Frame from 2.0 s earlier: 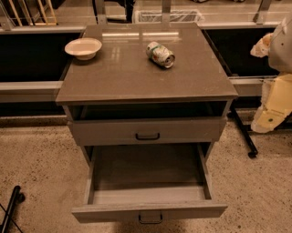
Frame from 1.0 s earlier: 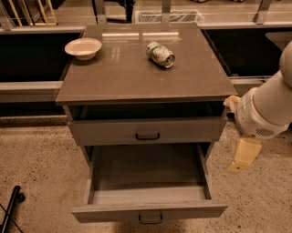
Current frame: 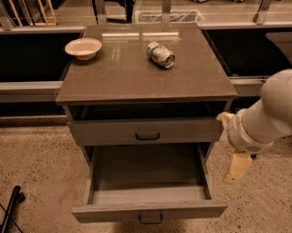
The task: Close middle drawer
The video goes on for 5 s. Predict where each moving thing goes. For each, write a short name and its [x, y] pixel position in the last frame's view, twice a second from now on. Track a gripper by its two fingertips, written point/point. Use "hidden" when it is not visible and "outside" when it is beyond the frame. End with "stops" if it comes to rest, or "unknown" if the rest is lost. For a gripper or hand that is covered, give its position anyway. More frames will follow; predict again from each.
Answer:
robot gripper with yellow fingers: [218, 117]/[229, 181] [214, 134]/[226, 195] [209, 151]/[223, 208] [207, 161]/[223, 216] [196, 183]/[221, 231] [191, 202]/[210, 231] [191, 219]/[195, 231] [186, 222]/[190, 230] [183, 221]/[186, 229] [180, 221]/[183, 229] [178, 220]/[181, 227]

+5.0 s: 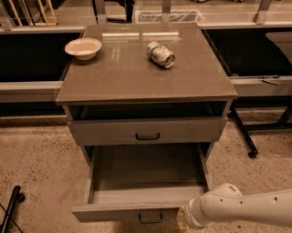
gray drawer with black handle: [149, 182] [149, 181] [149, 179] [149, 173] [149, 171] [149, 171] [149, 171] [149, 171] [149, 171] [148, 161] [148, 161]
robot gripper with yellow fingers: [178, 220]/[181, 227] [178, 217]/[183, 229] [176, 208]/[190, 231] [176, 198]/[193, 231] [173, 199]/[185, 231] [170, 203]/[176, 225] [171, 203]/[173, 210] [173, 200]/[175, 208] [172, 198]/[175, 211] [169, 180]/[184, 226] [169, 180]/[183, 225]

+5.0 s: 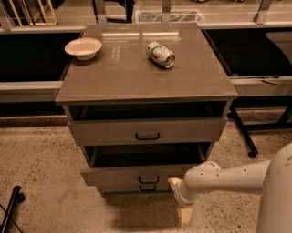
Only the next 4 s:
gray drawer with black handle: [148, 161] [148, 160] [148, 160] [148, 160] [148, 160] [148, 160] [148, 160] [147, 152] [147, 152]
robot gripper with yellow fingers: [169, 180]/[183, 225] [168, 176]/[179, 213] [168, 179]/[173, 199] [170, 181]/[172, 189] [170, 181]/[172, 187] [170, 181]/[172, 187] [168, 177]/[172, 194] [169, 162]/[179, 204] [172, 163]/[183, 208]

